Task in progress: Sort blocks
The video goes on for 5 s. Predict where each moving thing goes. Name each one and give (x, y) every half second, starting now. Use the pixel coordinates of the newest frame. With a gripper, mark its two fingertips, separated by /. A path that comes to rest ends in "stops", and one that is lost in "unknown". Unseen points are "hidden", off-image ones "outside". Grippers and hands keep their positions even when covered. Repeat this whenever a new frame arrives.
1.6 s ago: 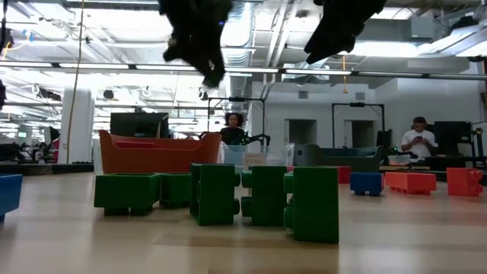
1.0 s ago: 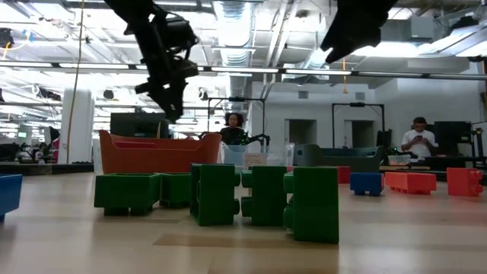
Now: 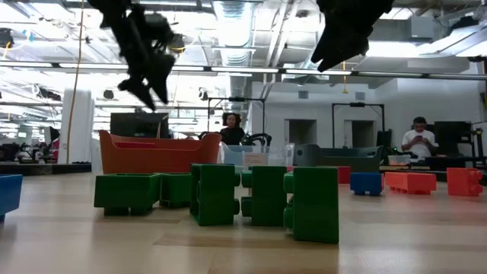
blue block: hidden hidden hidden hidden (221, 172) (259, 119) (303, 65) (315, 42) (315, 33) (322, 48) (340, 93)
robot's left gripper: (154, 109)/(165, 103) (193, 69)/(198, 53) (215, 127)/(227, 122) (199, 167)/(214, 168) (204, 175)/(211, 175) (256, 108)/(262, 105) (297, 64)/(301, 58) (302, 53)/(307, 46) (298, 40)/(302, 32) (291, 49)/(296, 41) (246, 81)/(259, 67)
robot's right gripper: (311, 63)/(318, 71) (305, 71)/(309, 78) (313, 80)/(316, 87) (312, 67)/(314, 76) (312, 65)/(314, 74) (328, 37)/(323, 56) (328, 9)/(316, 33) (324, 18)/(315, 38) (313, 17)/(306, 37) (317, 32)/(314, 38) (340, 98)/(340, 100)

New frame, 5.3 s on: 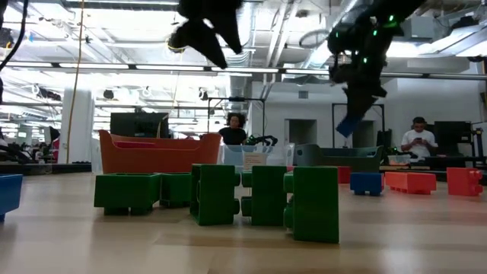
green block: (127, 193) (127, 193) (127, 193) (127, 193) (127, 193) (127, 193) (129, 183) (134, 158) (152, 117) (157, 92) hidden
robot's left gripper: (225, 67)/(237, 54) (162, 44)/(167, 22) (178, 90)/(180, 71) (144, 119)/(145, 99) (136, 138)/(124, 126) (147, 155)/(134, 147) (129, 199)/(108, 207) (117, 194)/(110, 197) (148, 109)/(145, 108) (152, 93)/(156, 96) (134, 134)/(140, 137)
robot's right gripper: (349, 123)/(352, 123) (338, 135)/(347, 136) (323, 68)/(329, 75) (334, 49)/(337, 56) (332, 46)/(335, 54) (332, 45)/(335, 53) (332, 45)/(335, 54) (332, 45)/(335, 54) (327, 41)/(331, 50) (318, 23)/(323, 37) (309, 30)/(317, 46)

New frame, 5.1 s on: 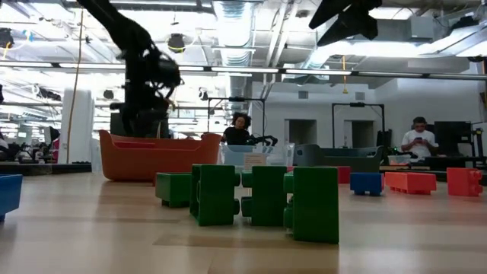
dark red block: (293, 174) (293, 174) (293, 174) (293, 174) (289, 166) (279, 144) (263, 25) (265, 9) (264, 4) (223, 37) hidden
robot's left gripper: (132, 141)/(137, 143) (127, 147)/(136, 150) (164, 102)/(172, 97) (166, 78)/(178, 68) (147, 78)/(157, 68) (150, 59)/(157, 44) (228, 21)/(234, 1) (257, 13)/outside (263, 1)/outside (235, 27)/(237, 17) (197, 123)/(201, 119)
robot's right gripper: (309, 28)/(318, 45) (310, 26)/(319, 43) (316, 55)/(325, 67) (293, 134)/(300, 140) (289, 184)/(296, 184) (281, 149)/(283, 150) (258, 25)/(259, 32) (259, 1)/(259, 10) outside/(256, 2) (272, 17)/(275, 35) (289, 42)/(293, 54)

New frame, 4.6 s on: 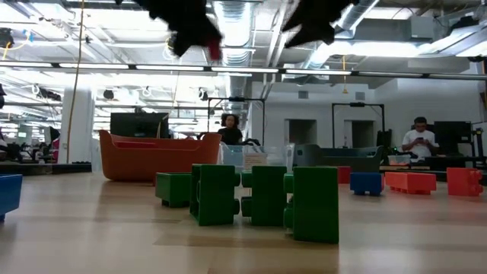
dark red block: (336, 174) (336, 174) (336, 174) (336, 174) (336, 174) (323, 146) (281, 39) (285, 33) (277, 33) (272, 30) (261, 34)
robot's left gripper: (221, 49)/(223, 41) (195, 131)/(200, 128) (172, 157)/(177, 156) (166, 127)/(173, 124) (161, 80)/(169, 74) (162, 72)/(170, 65) (230, 42)/(236, 22) (254, 37)/(260, 8) (260, 35)/(264, 13) (265, 24)/(268, 6) (263, 25)/(264, 15)
robot's right gripper: (281, 32)/(286, 46) (290, 41)/(294, 53) (307, 48)/(308, 59) (318, 126)/(325, 129) (329, 170)/(337, 169) (324, 165)/(325, 165) (275, 28)/(274, 30) (283, 32)/(282, 34) (272, 31)/(272, 34) (262, 21)/(262, 24) (261, 19)/(261, 24)

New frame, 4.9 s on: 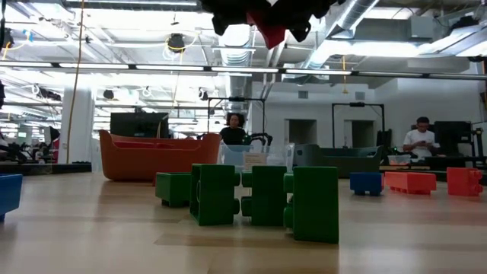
dark red block: (267, 27) (234, 65) (201, 104) (191, 133) hidden hidden hidden hidden hidden hidden hidden
long coral block: (410, 183) (410, 183) (410, 183) (410, 183) (410, 183) (410, 183) (410, 183) (406, 180) (383, 168) (324, 132) (276, 125)
robot's left gripper: (264, 23)/(265, 14) (249, 47)/(251, 38) (198, 100)/(201, 98) (190, 135)/(195, 134) (184, 143)/(192, 140) (188, 104)/(193, 99) (186, 64)/(191, 58) (180, 56)/(185, 50) (179, 57)/(185, 50) (199, 61)/(204, 51) (182, 70)/(191, 58)
robot's right gripper: (262, 20)/(261, 23) (276, 38)/(274, 52) (300, 44)/(299, 58) (306, 40)/(304, 54) (319, 57)/(319, 71) (382, 142)/(400, 147) (383, 161)/(414, 165) (377, 186)/(407, 186) (383, 187)/(393, 187) (295, 125)/(302, 130) (263, 118)/(268, 121)

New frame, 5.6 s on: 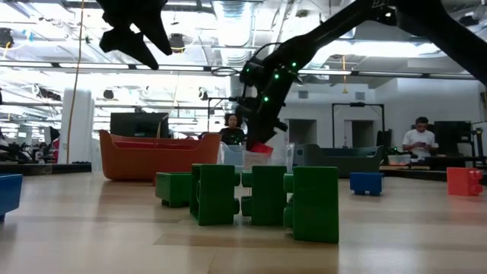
small coral block: (464, 182) (464, 182) (464, 182) (464, 182) (464, 182) (401, 156) (312, 125) (287, 145) (272, 158) hidden hidden
robot's left gripper: (158, 68)/(170, 55) (155, 66)/(161, 52) (154, 66)/(158, 52) (156, 66)/(158, 52) (155, 66)/(157, 52) (154, 66)/(157, 53) (153, 67)/(157, 53) (155, 67)/(159, 53) (151, 68)/(155, 54) (152, 67)/(152, 54) (153, 66)/(149, 54)
robot's right gripper: (248, 150)/(253, 151) (246, 110)/(254, 113) (312, 105)/(313, 112) (475, 124)/(438, 135) outside/(451, 176) (447, 174)/(438, 174) (293, 98)/(292, 99) (257, 128)/(258, 129) (268, 150)/(273, 151) (284, 41)/(286, 54) outside/(460, 90)

